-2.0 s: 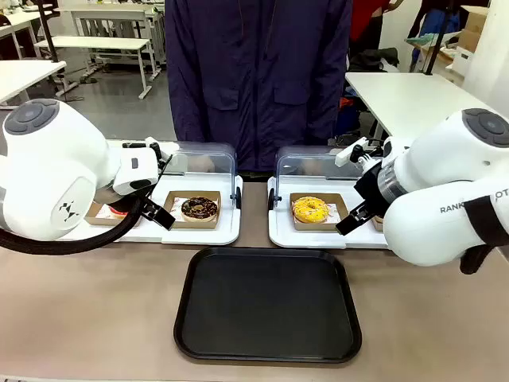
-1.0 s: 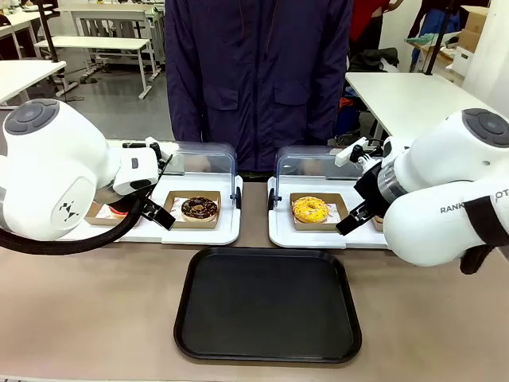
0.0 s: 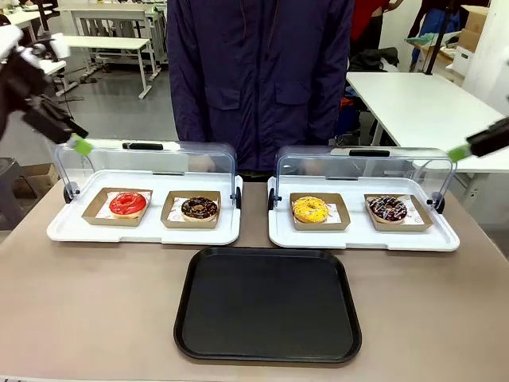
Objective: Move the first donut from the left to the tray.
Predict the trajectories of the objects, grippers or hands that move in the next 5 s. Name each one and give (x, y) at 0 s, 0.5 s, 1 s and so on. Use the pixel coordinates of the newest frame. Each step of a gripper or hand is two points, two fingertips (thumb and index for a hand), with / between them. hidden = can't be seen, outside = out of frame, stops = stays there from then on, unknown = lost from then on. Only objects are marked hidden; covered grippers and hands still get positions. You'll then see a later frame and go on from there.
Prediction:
robot's left gripper: (90, 153)/(88, 138) (25, 167)/(36, 147) (3, 166)/(15, 146) stops
robot's right gripper: (471, 145)/(451, 157) outside outside outside stops

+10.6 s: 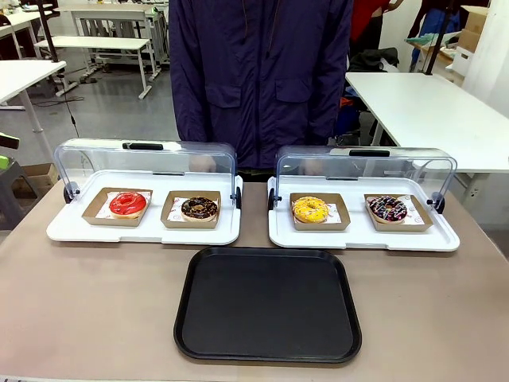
hand on the left: (213, 171)/(204, 176) (212, 171)/(203, 176) (211, 170)/(202, 176) (176, 140)/(170, 150) (125, 105)/(122, 121) (103, 123)/(97, 144) (106, 125)/(100, 145) stops
hand on the right: (304, 174)/(312, 178) (304, 174)/(312, 178) (304, 174)/(312, 178) (304, 174)/(312, 178) (302, 173)/(310, 178) (297, 172)/(304, 177) (283, 169)/(289, 175) (285, 169)/(291, 175) (301, 173)/(309, 177) stops
robot's left gripper: (6, 165)/(18, 145) (6, 165)/(18, 145) (6, 165)/(18, 145) (6, 165)/(18, 145) (6, 165)/(18, 145) (6, 165)/(18, 145) (6, 165)/(18, 145) (6, 165)/(18, 145) (10, 163)/(22, 140) (43, 180)/(57, 153) (80, 215)/(92, 188)

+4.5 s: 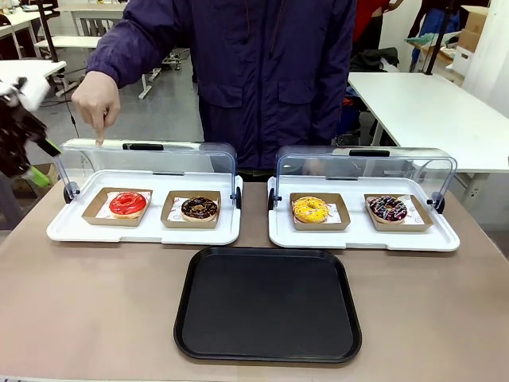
red glazed donut in cardboard box: (118, 207) (118, 207) (118, 207) (118, 207) (118, 207) (118, 207) (118, 207) (117, 206) (116, 205) (116, 203) (118, 190)
hand on the left: (108, 125)/(100, 145) (108, 125)/(101, 145) (107, 125)/(100, 144) (107, 125)/(100, 145) (108, 126)/(100, 145) (108, 127)/(101, 145) (108, 126)/(101, 145) (113, 124)/(105, 138) (120, 122)/(112, 126) (190, 160)/(182, 164) (209, 169)/(201, 175)
robot's left gripper: (43, 180)/(57, 153) (80, 215)/(92, 188) (83, 216)/(95, 189) (89, 225)/(102, 199) (94, 228)/(105, 203) (92, 231)/(103, 206) (95, 226)/(99, 219) (95, 226)/(97, 220) (95, 224)/(96, 223) (96, 223)/(96, 223) (94, 209)/(94, 208)

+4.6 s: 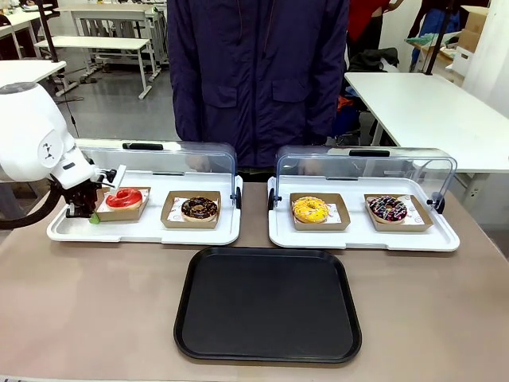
red glazed donut in cardboard box: (116, 203) (119, 187) (152, 201) (194, 223) (232, 247) (251, 262) (254, 270) (260, 284) (263, 292) (265, 295) (266, 296)
robot's left gripper: (95, 221)/(95, 221) (95, 207)/(96, 206) (113, 209)/(113, 208) (162, 227)/(163, 227) (214, 279)/(214, 279) (223, 287)/(223, 286) (231, 297)/(231, 296) (237, 314)/(237, 313) (240, 324)/(240, 323) (238, 339)/(242, 311) (239, 342)/(245, 302)

